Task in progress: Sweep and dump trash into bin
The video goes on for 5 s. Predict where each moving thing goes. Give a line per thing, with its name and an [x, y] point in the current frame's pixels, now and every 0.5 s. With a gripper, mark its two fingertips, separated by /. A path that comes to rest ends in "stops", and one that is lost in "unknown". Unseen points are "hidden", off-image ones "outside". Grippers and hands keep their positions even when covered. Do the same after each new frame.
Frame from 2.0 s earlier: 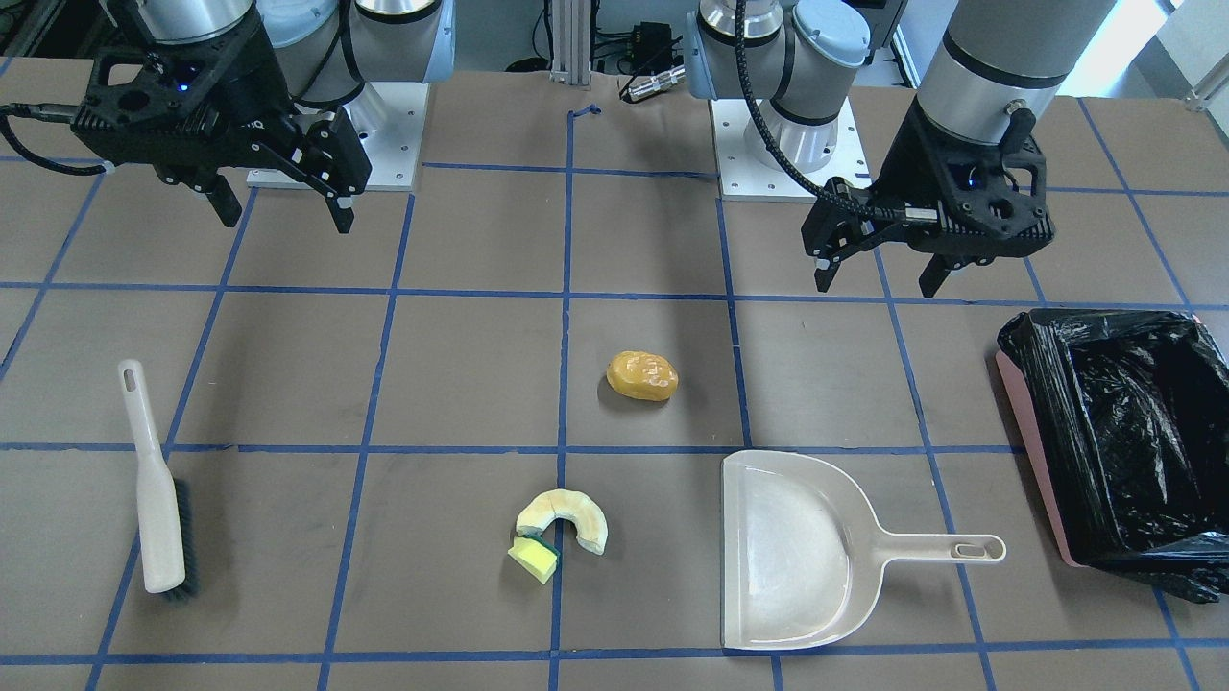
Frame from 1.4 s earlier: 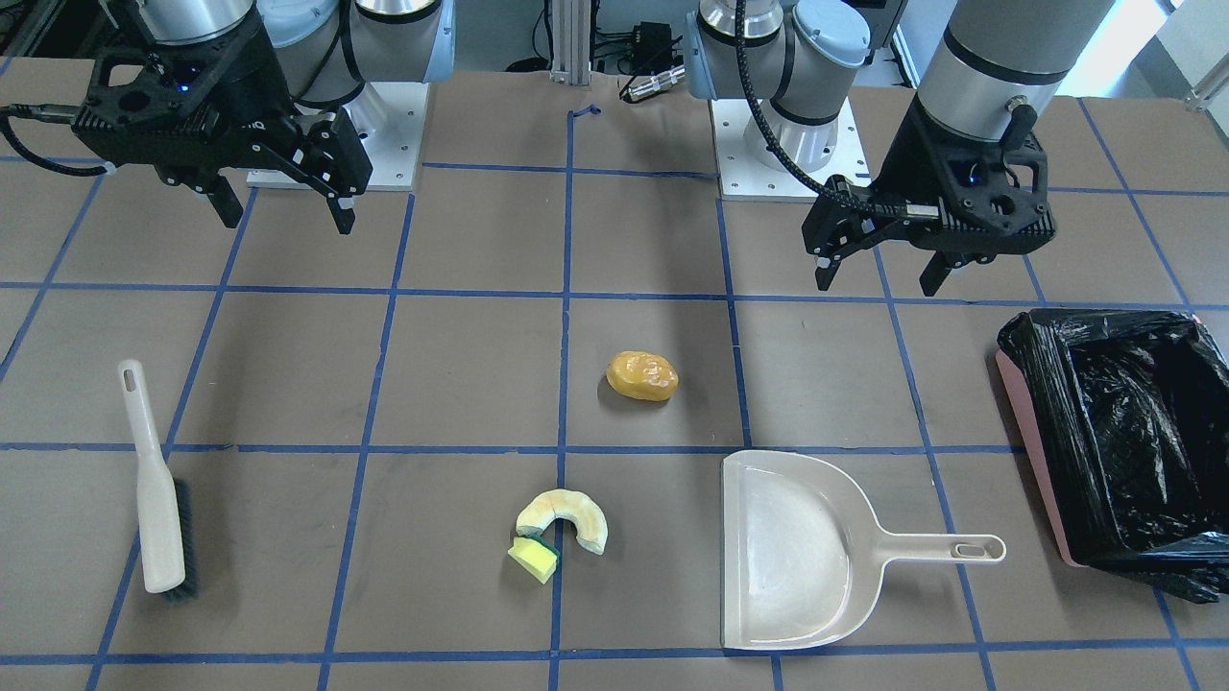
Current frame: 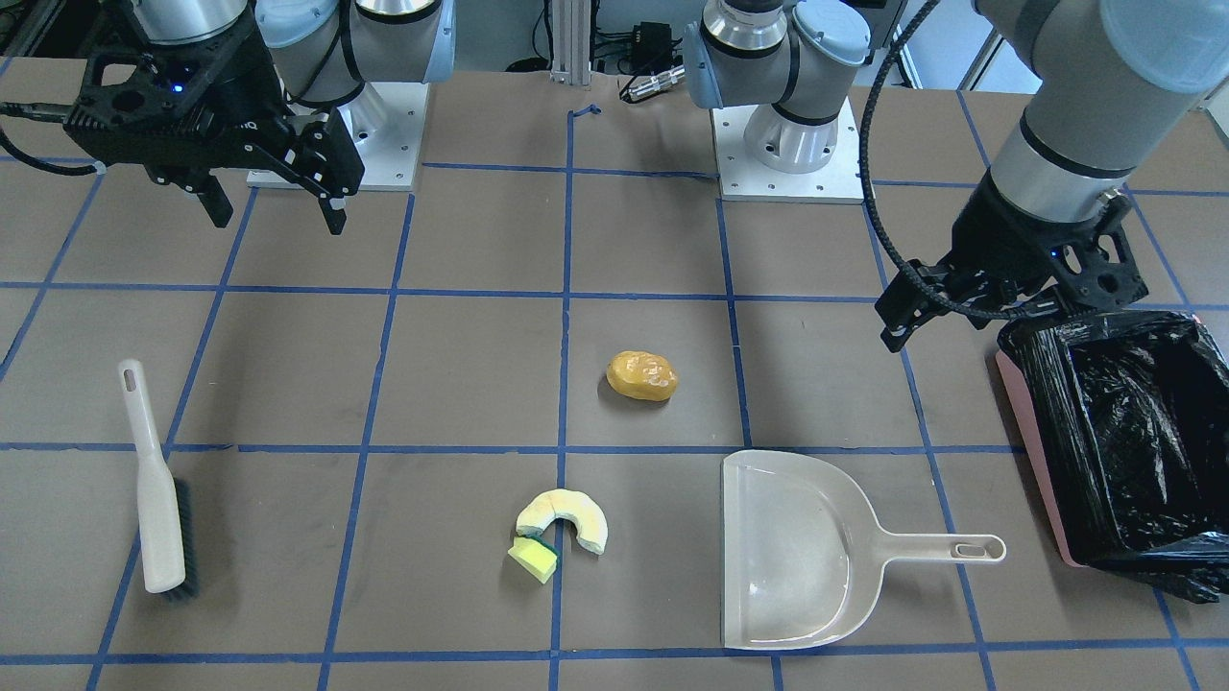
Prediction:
robot's left gripper: [966, 324]/[888, 344] [999, 313]/[930, 344] [1030, 307]/[974, 356] [1025, 309]/[989, 371] [1027, 308]/[991, 371] [1025, 316]/[997, 382] [997, 395]/[1010, 474] [968, 484]/[991, 566] [936, 510]/[954, 590] [927, 515]/[943, 593] [924, 525]/[934, 581]
robot's right gripper: [335, 230]/[230, 224] [246, 288]/[139, 291] [137, 348]/[34, 370] [134, 366]/[45, 398] [120, 366]/[26, 396] [97, 362]/outside [138, 393]/[50, 428] [173, 395]/[99, 426] [158, 395]/[105, 417] [159, 394]/[112, 414] [158, 395]/[114, 413]

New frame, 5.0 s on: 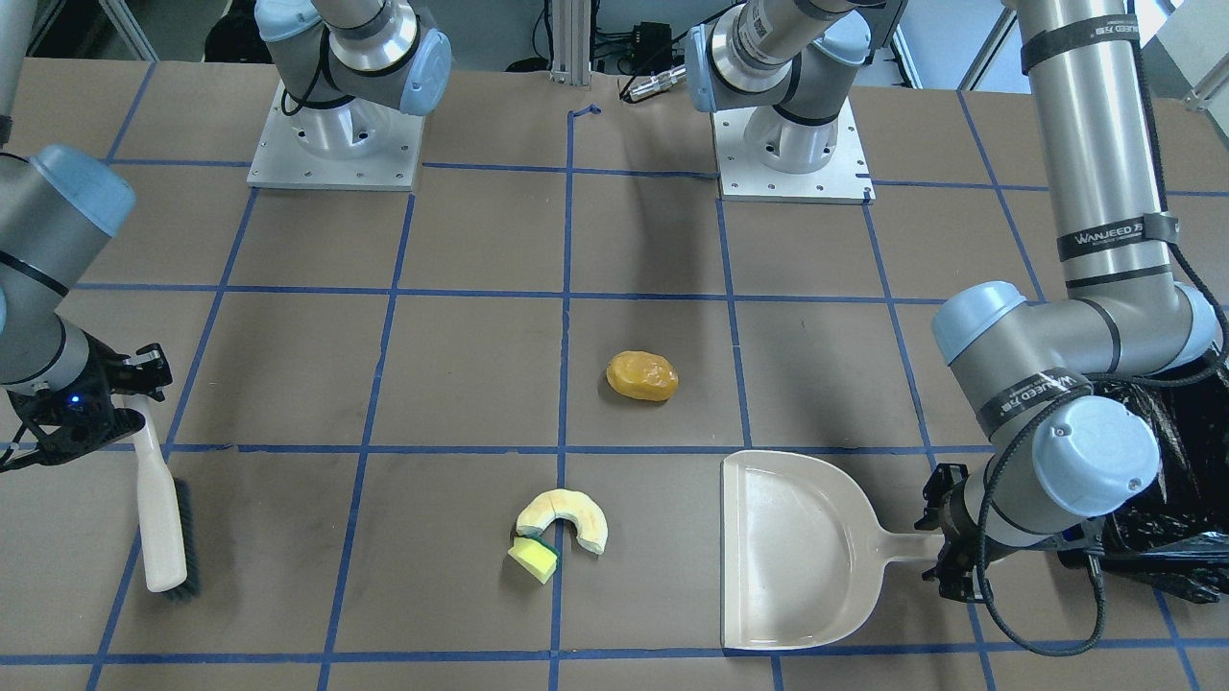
white hand brush: [157, 491] [157, 491] [168, 492] [180, 494] [192, 495] [302, 494] [432, 494] [537, 501] [630, 532] [628, 531] [566, 512]
beige dustpan: [810, 549] [817, 554] [789, 554] [756, 554] [723, 553] [713, 548] [710, 543] [710, 543] [710, 543] [711, 538] [712, 531]
pale crescent-shaped food piece: [565, 514] [565, 514] [565, 514] [565, 514] [565, 514] [565, 514] [568, 514] [596, 513] [673, 517] [704, 514] [707, 506]
yellow-green sponge piece: [532, 559] [532, 559] [532, 559] [532, 559] [532, 559] [532, 559] [536, 559] [570, 559] [677, 591] [714, 594] [708, 579]
robot's left gripper: [924, 525]/[933, 581] [930, 542]/[934, 570] [924, 541]/[928, 570] [866, 553]/[871, 582] [834, 548]/[837, 577] [831, 538]/[832, 567] [830, 538]/[831, 567] [830, 540]/[831, 568] [830, 540]/[831, 568] [828, 539]/[829, 568] [826, 531]/[826, 558]
robot's right gripper: [158, 395]/[115, 413] [155, 395]/[119, 410] [152, 397]/[125, 408] [140, 396]/[116, 404] [182, 381]/[157, 385] [330, 372]/[306, 371] [479, 382]/[459, 377] [577, 395]/[557, 391] [644, 415]/[624, 417] [661, 427]/[641, 431] [604, 413]/[582, 416]

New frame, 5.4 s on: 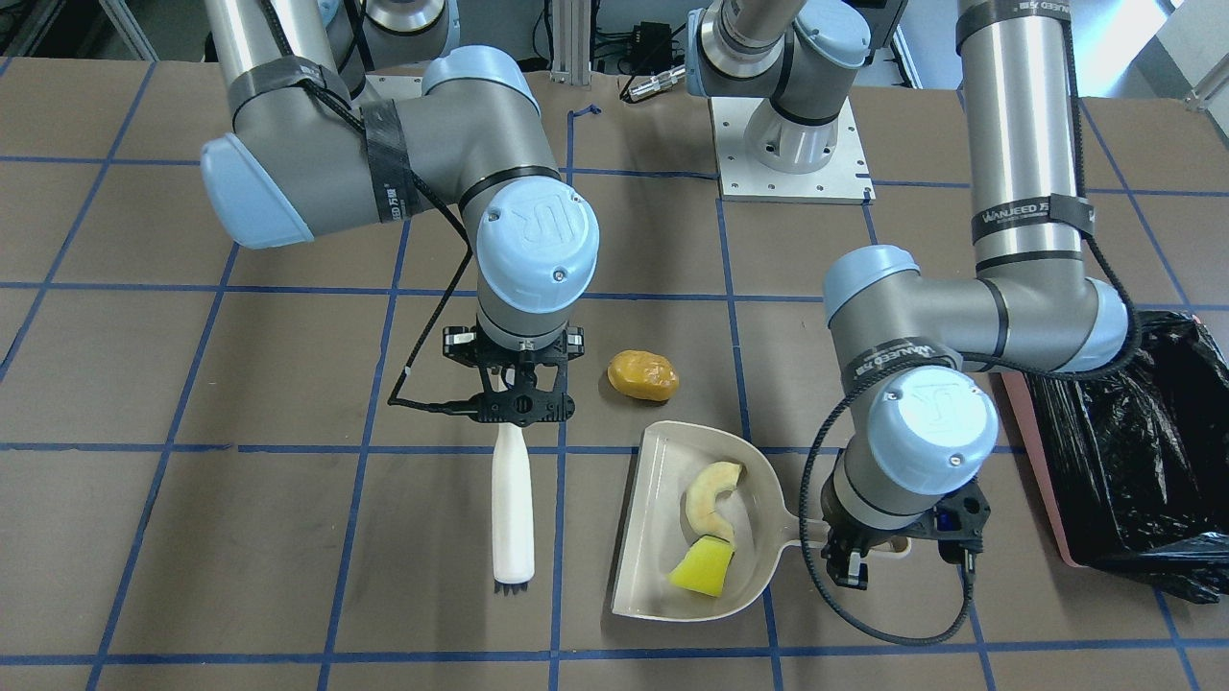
white hand brush: [511, 495] [475, 406] [502, 354] [562, 334] [589, 345] [616, 355] [667, 386] [702, 409] [709, 425] [648, 432] [587, 439]
beige dustpan: [712, 524] [761, 487] [779, 444] [777, 406] [775, 404] [772, 401] [769, 404] [771, 412] [776, 423] stops
orange-brown potato: [641, 376] [641, 376] [641, 376] [643, 377] [652, 379] [660, 382] [706, 397] [739, 413] [756, 425] [743, 419] [731, 413]
pale crescent-shaped food piece: [709, 499] [757, 466] [775, 426] [772, 389] [766, 384] [759, 380] [759, 381] [770, 390] [785, 401] stops
yellow-green sponge piece: [703, 566] [752, 530] [773, 488] [774, 450] [775, 443] [776, 436] [772, 436] [781, 444] [795, 455] [783, 456] [771, 457]
robot's left gripper: [832, 526]/[832, 554] [887, 506]/[887, 532] [896, 452]/[895, 477] [886, 405]/[887, 428] [864, 386]/[867, 407] [868, 373]/[875, 395] [864, 374]/[870, 395] [861, 378]/[868, 399] [876, 391]/[883, 413] stops
robot's right gripper: [521, 364]/[498, 364] [493, 289]/[471, 286] [540, 237]/[521, 231] [614, 246]/[596, 239] [639, 258]/[622, 251] [655, 272]/[638, 266] [679, 301]/[660, 299] [700, 323]/[682, 327] [697, 327]/[678, 330] [650, 321]/[630, 323] [589, 326]/[569, 328]

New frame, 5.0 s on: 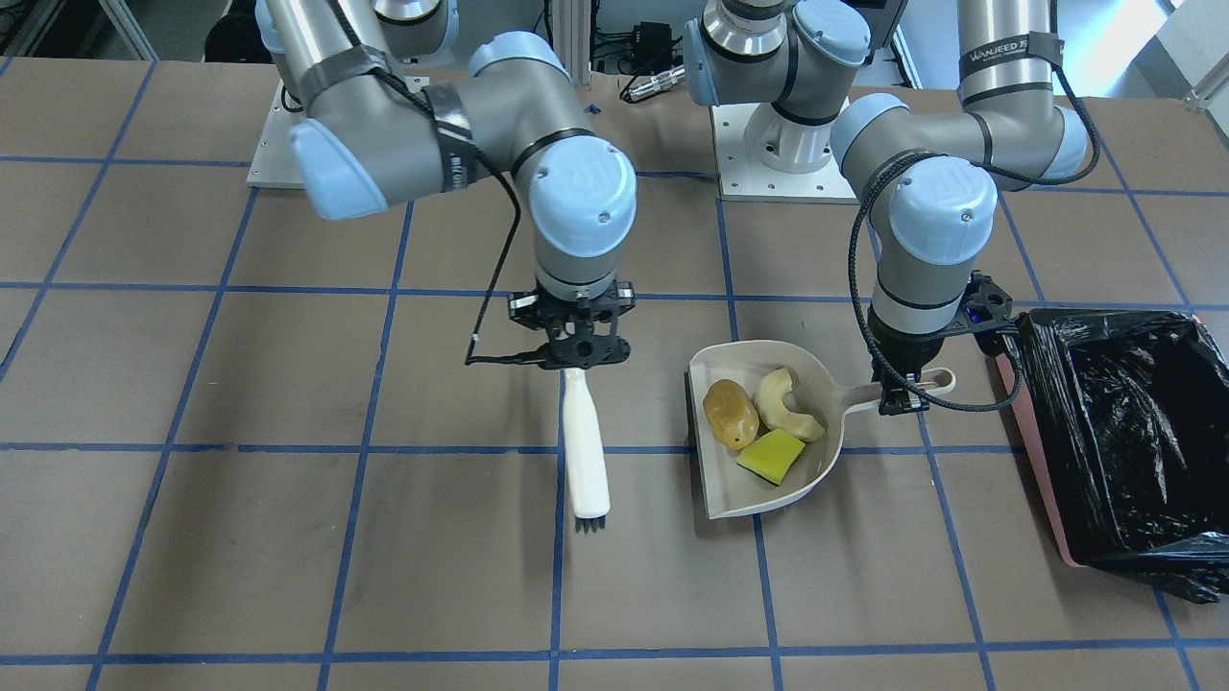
white hand brush: [584, 440] [402, 477] [225, 514] [147, 540] [118, 545] stops
beige dustpan: [776, 426] [786, 429] [799, 433] [883, 453] [978, 450] [1080, 432] [1132, 424] [1182, 417] [1215, 417] [1225, 427] [1225, 445]
orange-brown potato: [730, 413] [740, 414] [753, 415] [844, 432] [938, 426] [1034, 408] [1097, 402] [1159, 396] [1203, 398] [1225, 407] [1226, 407]
pale crescent-shaped food piece: [782, 405] [791, 407] [805, 410] [890, 425] [978, 417] [1069, 398] [1128, 394] [1187, 391] [1219, 390] hidden hidden
yellow-green sponge piece: [770, 457] [781, 463] [796, 469] [897, 488] [998, 483] [1097, 465] [1149, 459] [1200, 452] [1227, 449] hidden hidden
robot's left gripper: [880, 389]/[887, 411] [876, 392]/[884, 415] [916, 397]/[927, 422] [991, 409]/[1010, 434] [1079, 396]/[1102, 421] [1164, 373]/[1190, 398] outside outside outside outside outside
robot's right gripper: [582, 326]/[561, 328] [433, 360]/[409, 359] [258, 402]/[233, 401] [165, 438]/[141, 439] [156, 437]/[133, 437] [161, 433]/[138, 432] [159, 447]/[118, 447] [161, 452]/[82, 451] [109, 438]/[13, 436] [78, 323]/outside [170, 251]/[56, 244]

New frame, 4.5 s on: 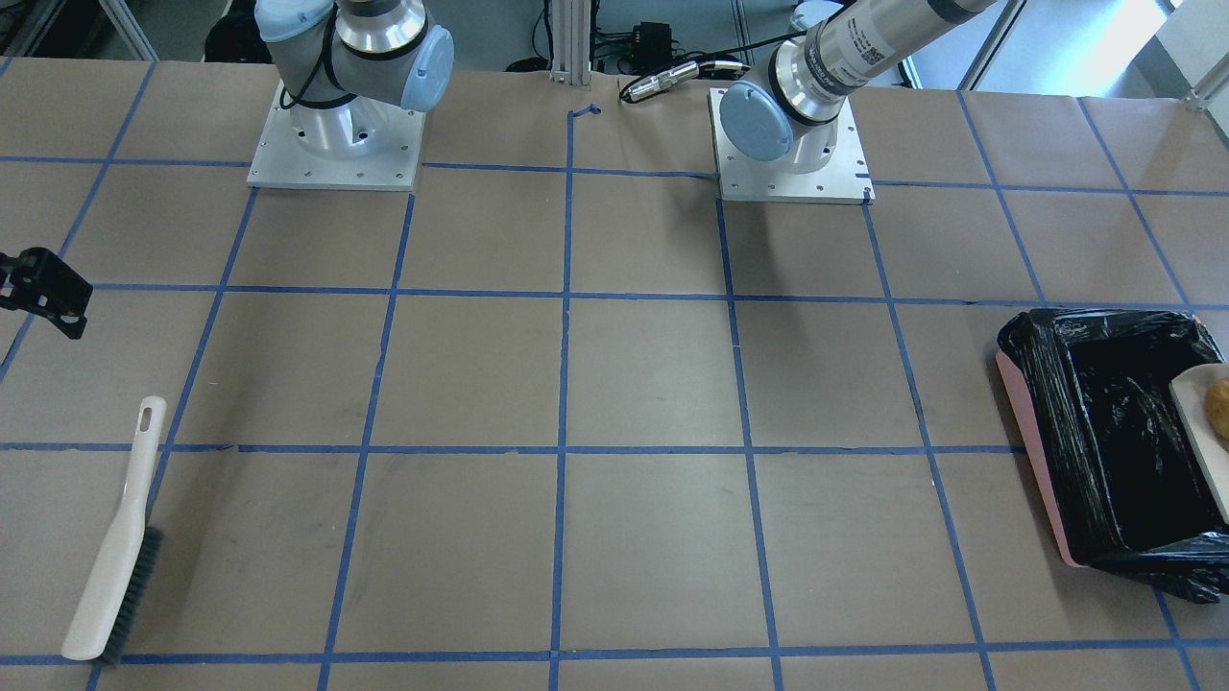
beige dustpan: [1225, 426] [1225, 444] [1225, 458] [1225, 463] [1225, 468] [1197, 481] [1083, 519] [977, 548] [890, 556] [808, 565] [800, 569]
orange-brown potato: [1225, 407] [1226, 407] [1213, 402] [1169, 388] [1125, 374] [1093, 363] [1093, 363] [1093, 363] hidden hidden hidden
robot's left gripper: outside outside outside outside outside outside outside [1123, 540]/[1135, 570] [974, 539]/[982, 568] [927, 548]/[934, 576] [909, 552]/[915, 580]
robot's right gripper: [77, 329]/outside [164, 253]/[50, 245] [251, 243]/[144, 238] [266, 248]/[160, 245] stops

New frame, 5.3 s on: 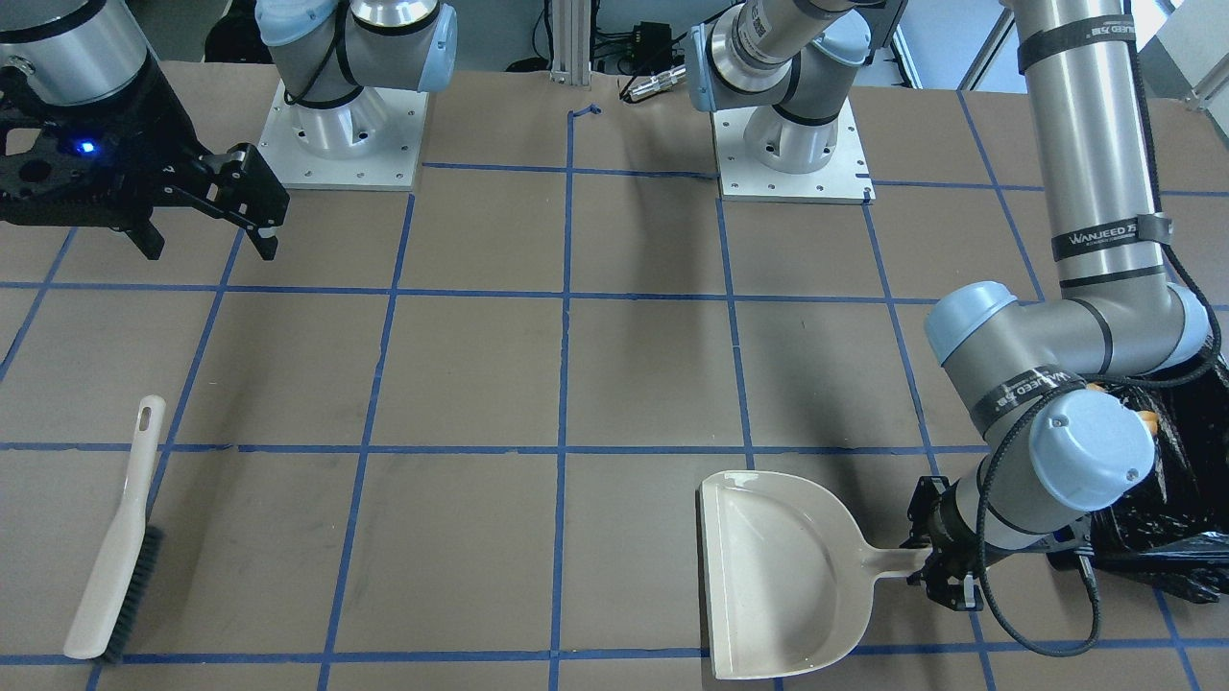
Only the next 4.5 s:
beige dustpan: [795, 572] [796, 561] [797, 551] stops
robot's left gripper: [908, 553]/[915, 580] [908, 550]/[914, 577] [910, 530]/[916, 557] [910, 526]/[916, 558] [925, 518]/[935, 579] [991, 508]/[986, 577] [1029, 429]/[982, 482] [958, 370]/[875, 394] [867, 320]/[782, 327] [915, 272]/[827, 272]

